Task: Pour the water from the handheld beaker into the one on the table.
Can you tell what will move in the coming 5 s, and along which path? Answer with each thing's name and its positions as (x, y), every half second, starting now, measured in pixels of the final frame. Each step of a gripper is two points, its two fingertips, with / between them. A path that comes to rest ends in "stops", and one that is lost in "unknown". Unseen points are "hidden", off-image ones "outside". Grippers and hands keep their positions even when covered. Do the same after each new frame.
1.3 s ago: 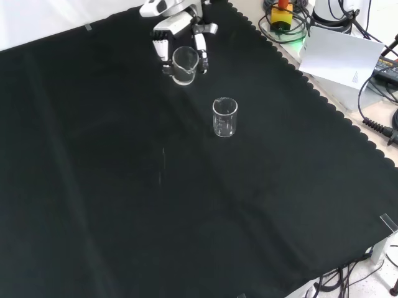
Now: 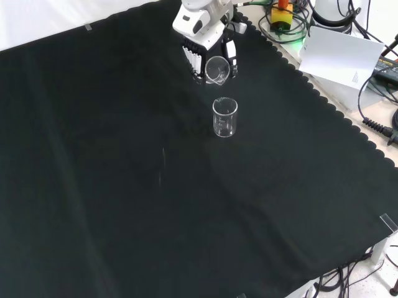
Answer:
clear glass beaker: (217, 71) (218, 74) (221, 77) (221, 79) (221, 80) (221, 82) (222, 83) (223, 83) (225, 84) stops
robot gripper: (199, 82)/(234, 75) (200, 85)/(235, 78) (203, 89)/(238, 81) (204, 91)/(239, 83) (204, 92)/(239, 83) (204, 94)/(239, 84) (205, 94)/(240, 84) (206, 95)/(241, 84) stops

